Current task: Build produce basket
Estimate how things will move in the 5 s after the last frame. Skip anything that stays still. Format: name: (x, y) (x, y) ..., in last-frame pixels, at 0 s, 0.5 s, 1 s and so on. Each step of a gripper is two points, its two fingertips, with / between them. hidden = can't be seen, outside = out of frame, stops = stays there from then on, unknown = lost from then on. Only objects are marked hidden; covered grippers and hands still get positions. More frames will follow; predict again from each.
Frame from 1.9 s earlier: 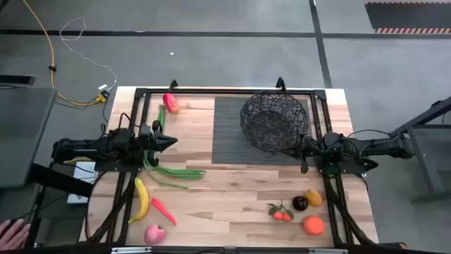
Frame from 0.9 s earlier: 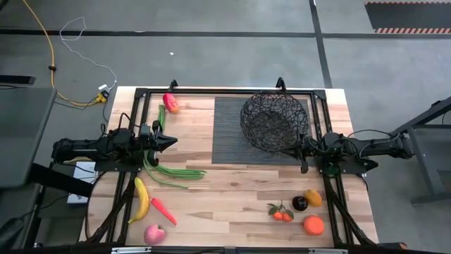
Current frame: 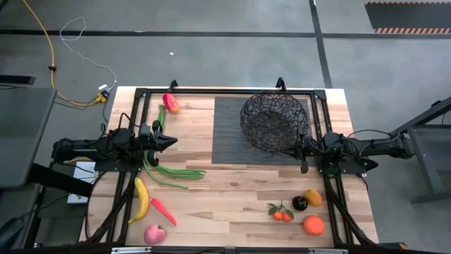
robot's left gripper: (177, 141)/(177, 141) (177, 141)/(177, 141) (177, 141)/(177, 141) (177, 141)/(177, 141) (177, 141)/(177, 141) (177, 141)/(177, 141) (177, 141)/(177, 141) (177, 140)/(177, 140) (171, 126)/(171, 128) (174, 111)/(173, 123) (174, 110)/(173, 122)
robot's right gripper: (279, 151)/(279, 151) (279, 151)/(279, 151) (279, 151)/(279, 151) (279, 151)/(279, 151) (281, 147)/(281, 147) (288, 129)/(288, 126) (273, 127)/(275, 120) (270, 128)/(272, 121) (271, 125)/(273, 118) (271, 125)/(273, 117) (271, 129)/(271, 122)

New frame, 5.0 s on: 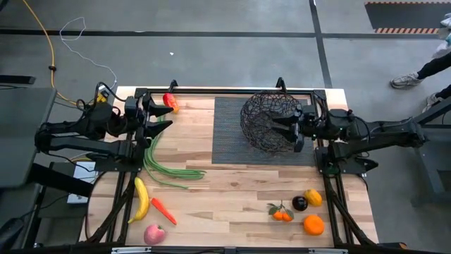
tangerine pair with leaves: (281, 213) (281, 213) (281, 213) (281, 213) (281, 213) (282, 213) (281, 211) (281, 208) (270, 179) (251, 138) (243, 133)
robot's left gripper: (174, 110)/(173, 122) (175, 110)/(174, 122) (175, 110)/(174, 123) (175, 110)/(174, 123) (175, 110)/(174, 122) (175, 110)/(174, 123) (175, 110)/(174, 123) (175, 110)/(174, 123) (175, 110)/(174, 123) (181, 113)/(181, 125) (186, 113)/(187, 127)
robot's right gripper: (271, 129)/(271, 122) (287, 177)/(289, 171) (285, 199)/(293, 197) (280, 206)/(288, 205) (278, 205)/(287, 205) (278, 203)/(285, 203) (281, 203)/(284, 203) (283, 204)/(284, 204) (258, 173)/(258, 173) (249, 125)/(249, 125) (243, 126)/(243, 126)

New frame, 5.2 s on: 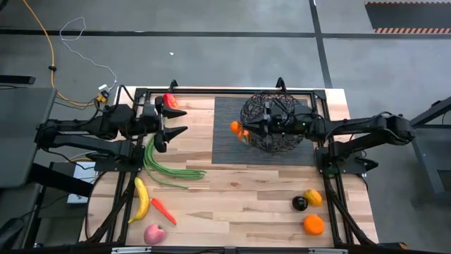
tangerine pair with leaves: (240, 131) (242, 125) (284, 116) (280, 120) (278, 117) (277, 116) (276, 115) (276, 114) (276, 114) hidden hidden
robot's right gripper: (243, 125)/(243, 125) (244, 118)/(244, 118) (276, 108)/(276, 108) (278, 111)/(278, 111) (276, 108)/(276, 108) (274, 108)/(279, 109) (271, 100)/(280, 98) (265, 125)/(272, 119) (244, 141)/(249, 132) (247, 137)/(247, 128) (248, 135)/(248, 125)

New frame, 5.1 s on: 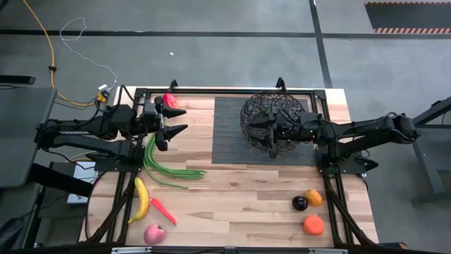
robot's left gripper: (186, 113)/(188, 125) (187, 115)/(188, 128) (187, 114)/(188, 127) (166, 98)/(177, 104) (152, 108)/(164, 110) (154, 113)/(165, 114) (157, 112)/(168, 112) (157, 115)/(168, 115) (160, 116)/(164, 115) (160, 114)/(161, 114) (161, 103)/(162, 103)

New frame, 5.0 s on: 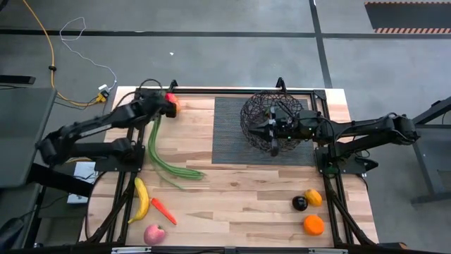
bunch of long green beans: (166, 150) (174, 121) (184, 104) (193, 97) (197, 113) (209, 118) (210, 118) (210, 116) (205, 113) stops
robot's left gripper: (161, 103)/(162, 103) (165, 82)/(166, 82) (181, 76)/(181, 76) (180, 71)/(180, 72) (194, 87)/(193, 88) (201, 94)/(200, 95) (209, 94)/(209, 96) (203, 92)/(203, 93) (200, 87)/(199, 88) stops
robot's right gripper: (248, 131)/(248, 131) (247, 130)/(247, 130) (246, 122)/(248, 114) (236, 125)/(238, 112) (225, 133)/(225, 118) (218, 133)/(218, 118) (213, 138)/(212, 123) (211, 135)/(211, 120) (212, 132)/(213, 116) (205, 131)/(207, 115) (211, 134)/(213, 118)

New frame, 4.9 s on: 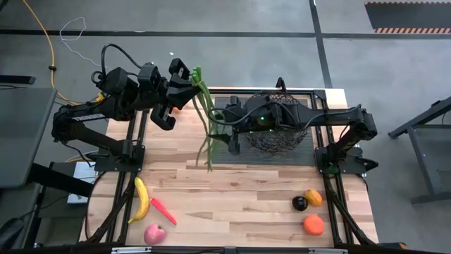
bunch of long green beans: (206, 114) (209, 111) (210, 113) (212, 112) (215, 110) (218, 109) (242, 106) (267, 104) (286, 101) (280, 96) (276, 92)
robot's left gripper: (201, 85)/(201, 87) (201, 85)/(201, 86) (203, 85)/(203, 86) (202, 84)/(202, 85) (202, 84)/(202, 85) (207, 80)/(207, 81) (242, 71)/(242, 72) (272, 54)/(272, 54) (275, 63)/(276, 63) (268, 63)/(268, 63) (256, 35)/(257, 36)
robot's right gripper: (210, 136)/(211, 120) (208, 129)/(211, 113) (203, 131)/(205, 116) (198, 137)/(199, 122) (199, 130)/(199, 129) (212, 127)/(212, 127) (249, 125)/(249, 125) (276, 110)/(276, 110) (278, 105)/(278, 105) (279, 105)/(279, 105) (261, 97)/(261, 97)

